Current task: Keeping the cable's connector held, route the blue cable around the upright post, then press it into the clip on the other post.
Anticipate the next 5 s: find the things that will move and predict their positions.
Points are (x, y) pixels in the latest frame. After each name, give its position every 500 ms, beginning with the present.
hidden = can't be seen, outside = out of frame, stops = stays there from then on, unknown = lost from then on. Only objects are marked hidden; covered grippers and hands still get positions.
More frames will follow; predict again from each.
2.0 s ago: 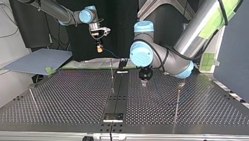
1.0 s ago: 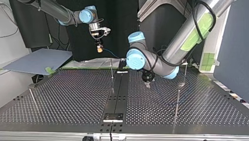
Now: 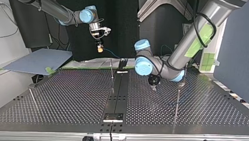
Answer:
robot's left gripper: (156, 86) (156, 86) (154, 82) (156, 79) (155, 77) (153, 73) (154, 72) (150, 67) (146, 63) (141, 60) (136, 60)

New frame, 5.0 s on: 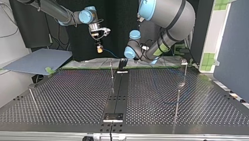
robot's left gripper: (136, 60) (131, 61) (127, 60) (124, 58) (120, 56) (120, 58) (122, 59) (123, 60) (123, 60) (124, 57) (122, 57)
robot's right gripper: (100, 50) (100, 50) (100, 51) (101, 50) (99, 52) (99, 52) (99, 52) (100, 52) (100, 51) (99, 48) (95, 52)

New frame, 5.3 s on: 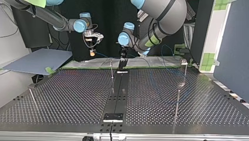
blue cable with connector: (152, 77) (152, 78) (151, 78) (150, 78) (150, 78) (150, 79) (150, 79) (150, 80) stops
robot's left gripper: (121, 59) (120, 62) (120, 62) (119, 60) (121, 60) (119, 62) (117, 65) (116, 70) (118, 72) (120, 73) (119, 70)
robot's right gripper: (93, 53) (92, 56) (90, 58) (88, 58) (88, 59) (87, 60) (86, 61) (85, 63) (83, 68) stops

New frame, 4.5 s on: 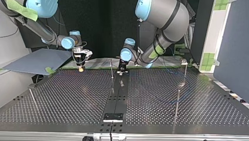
robot's left gripper: (120, 73) (119, 70) (120, 65) (119, 62) (116, 57) (114, 59) (114, 59) (114, 59) (115, 59) (118, 55) (121, 48)

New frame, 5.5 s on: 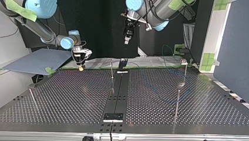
blue cable with connector: (147, 78) (147, 78) (146, 78) (143, 78) (139, 77) (135, 75) (121, 64) (116, 59) stops
robot's left gripper: (126, 40) (131, 34) (135, 30) (137, 28) (138, 28) stops
robot's right gripper: (82, 67) (82, 67) (80, 67) (75, 68) (70, 71) (62, 77) (54, 82) stops

